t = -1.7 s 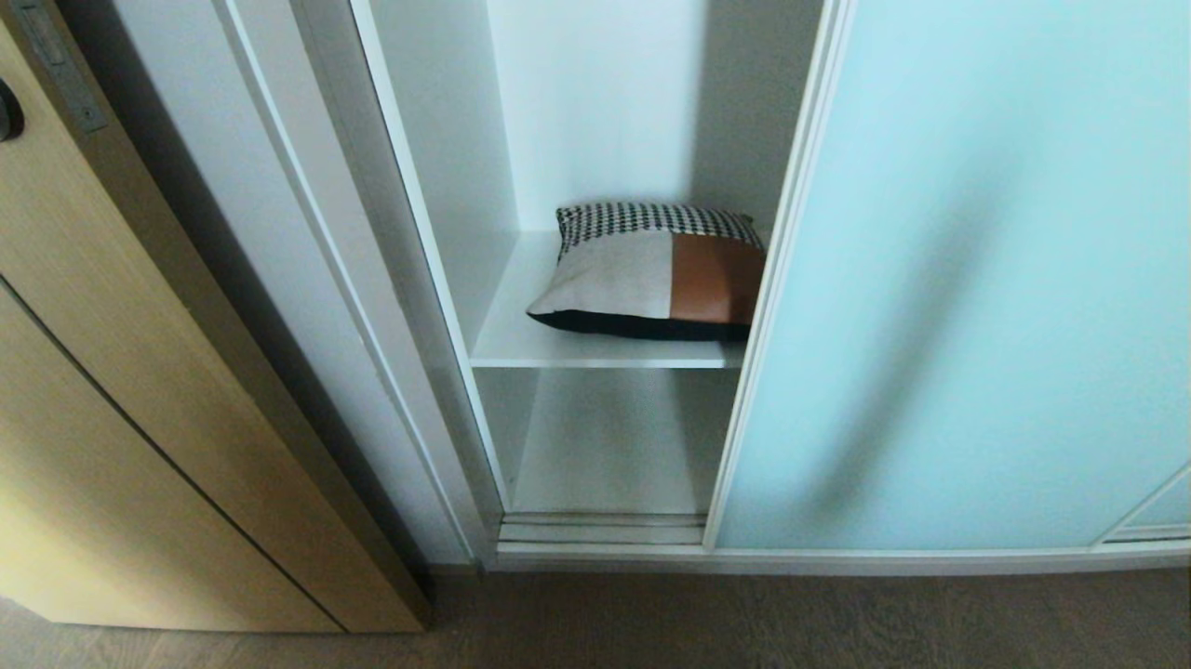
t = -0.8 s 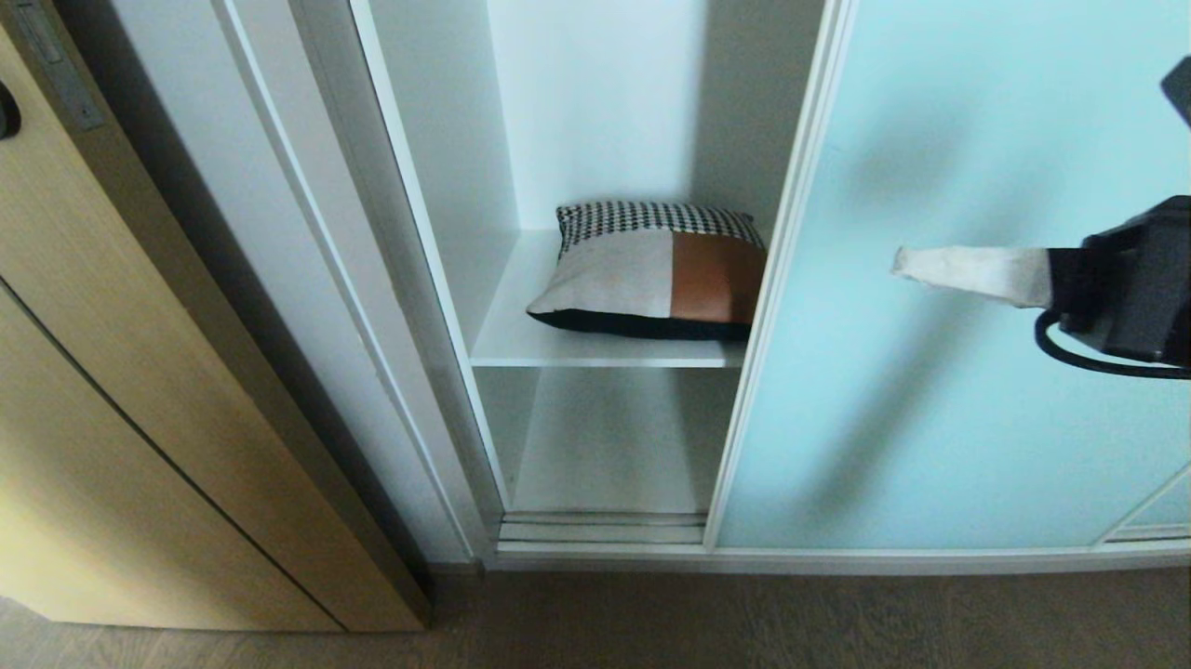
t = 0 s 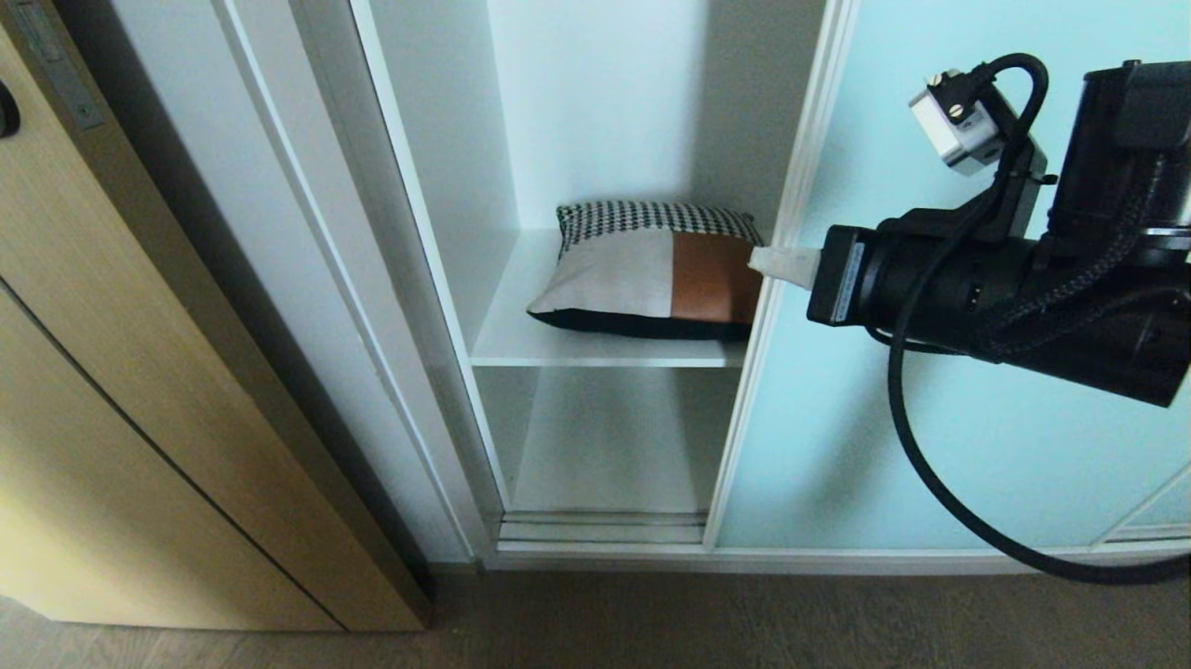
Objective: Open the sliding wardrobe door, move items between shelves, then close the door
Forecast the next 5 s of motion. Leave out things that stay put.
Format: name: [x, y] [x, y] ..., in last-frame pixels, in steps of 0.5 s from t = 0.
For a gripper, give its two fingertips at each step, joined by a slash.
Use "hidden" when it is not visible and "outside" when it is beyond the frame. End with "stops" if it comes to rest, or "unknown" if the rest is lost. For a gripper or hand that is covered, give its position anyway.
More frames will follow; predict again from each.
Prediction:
light blue sliding wardrobe door: [983, 279] [983, 279] [983, 279] [983, 279] [987, 279] [1018, 287] [1059, 321] [1075, 352] [1087, 384] [1097, 411] [1104, 424]
robot's right gripper: [752, 244]/[754, 244] [739, 228]/[741, 229] [750, 230]/[751, 230] [771, 230]/[773, 230] [796, 230]/[797, 231] [844, 223]/[846, 224] [888, 212]/[890, 213] [907, 226]/[909, 226] [1041, 270]/[1042, 271] outside outside

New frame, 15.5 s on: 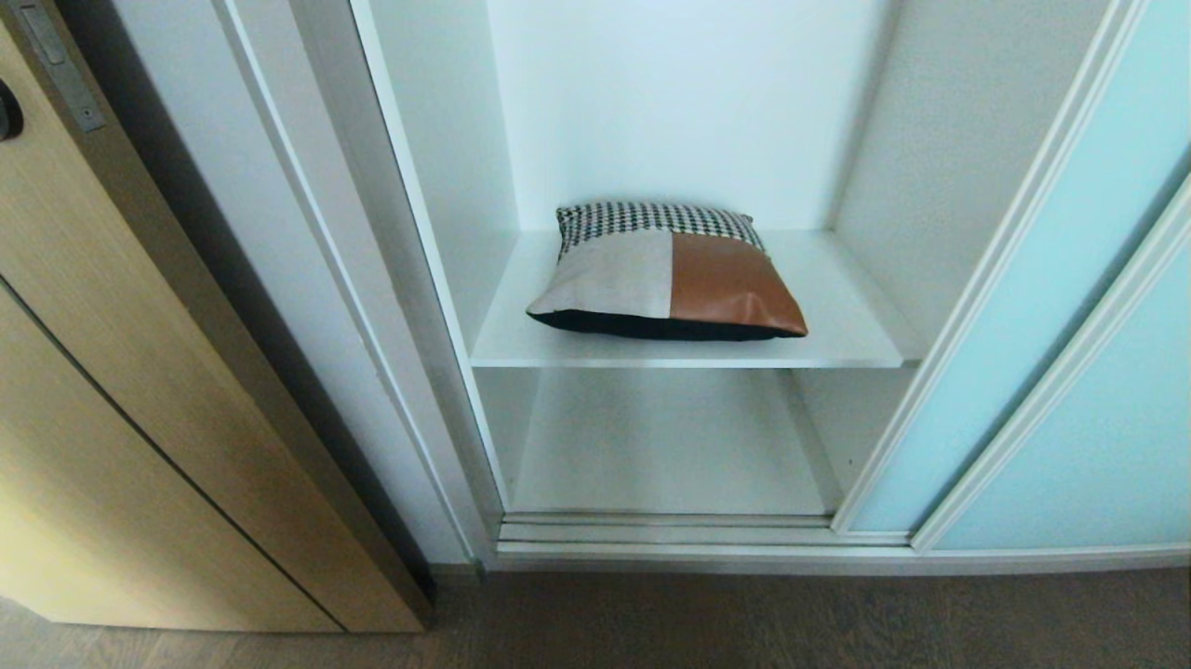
robot's right gripper: outside outside outside outside outside outside outside outside [919, 205]/[921, 206] [816, 303]/[818, 304] [799, 319]/[827, 337]

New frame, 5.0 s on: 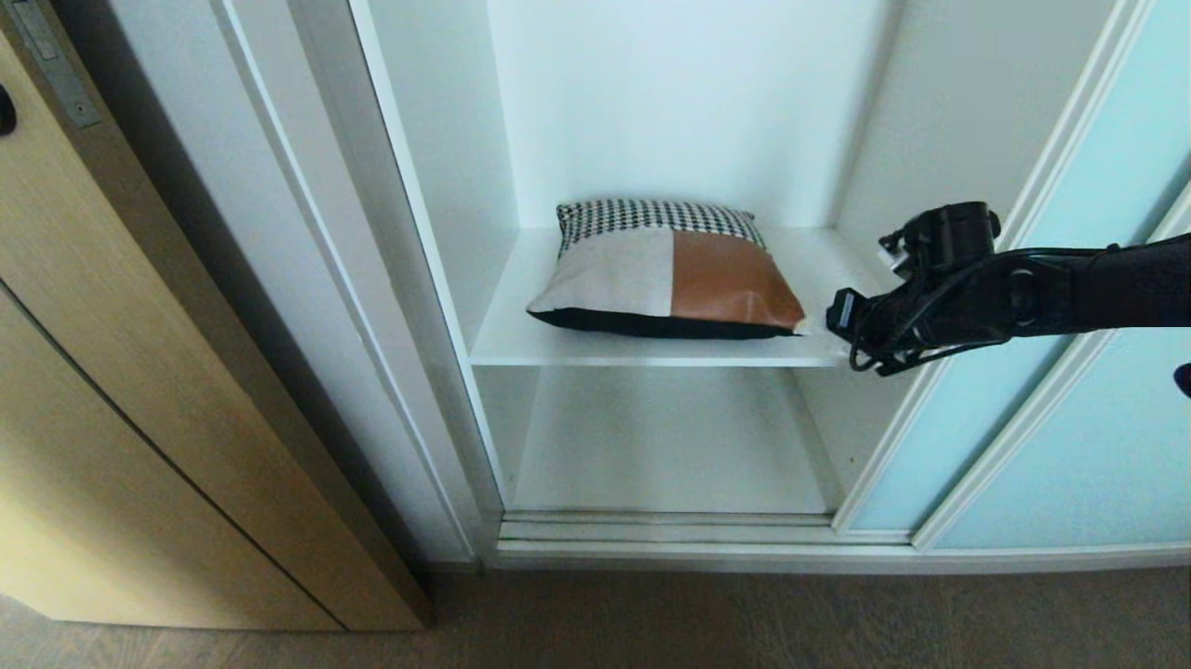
patchwork cushion: [664, 273] [664, 273] [664, 273] [664, 273] [664, 273] [663, 272] [661, 270] [661, 272] [675, 279] [696, 294] [702, 298]
robot's right gripper: [799, 319]/[827, 337] [781, 302]/[812, 337] [784, 292]/[811, 332] [784, 279]/[807, 319] [776, 274]/[793, 318] [759, 276]/[776, 321] [760, 284]/[773, 315] [769, 298]/[770, 302] [787, 314]/[789, 318] [821, 329]/[823, 334] [834, 325]/[836, 330]

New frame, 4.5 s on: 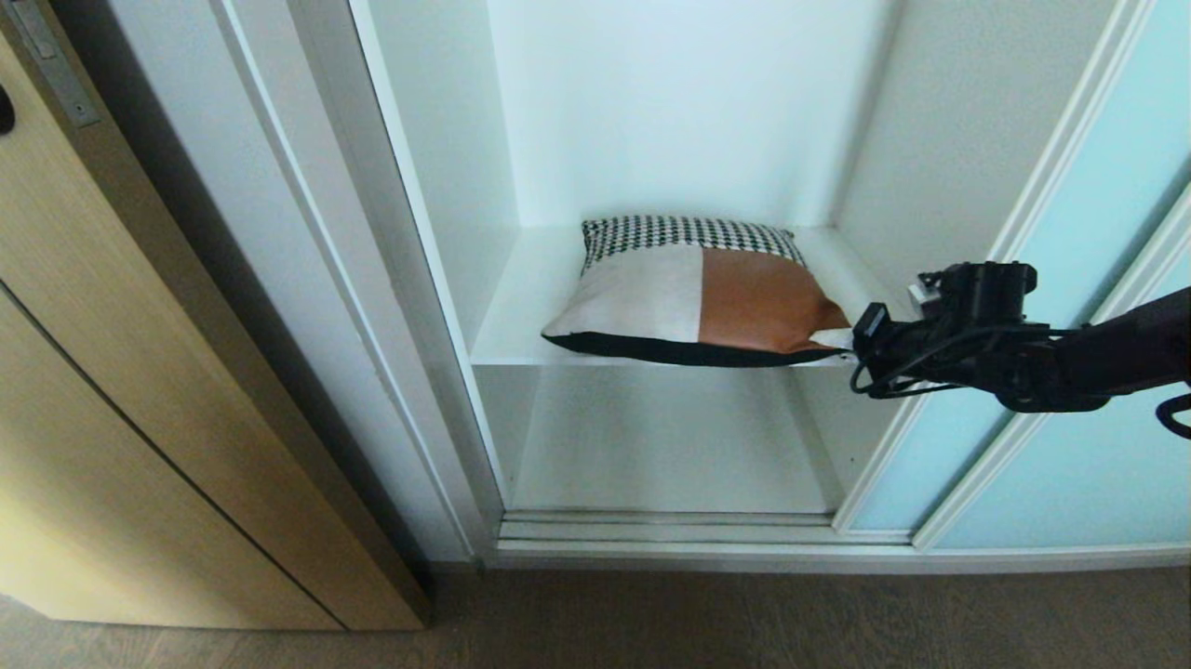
patchwork cushion: [696, 294] [702, 298] [707, 302] [713, 307] stops
robot's left gripper: outside outside outside [35, 531]/[37, 532] [343, 435]/[344, 435] [514, 411]/[515, 411] [541, 389]/[566, 382] [553, 367]/[596, 344] [564, 369]/[609, 343] [571, 338]/[615, 309] [575, 342]/[619, 314]
robot's right gripper: [818, 329]/[820, 334] [835, 325]/[837, 330] [835, 336]/[837, 341] [841, 346]/[843, 351] [845, 344]/[847, 348] [849, 341]/[851, 346] [848, 342]/[850, 347] stops

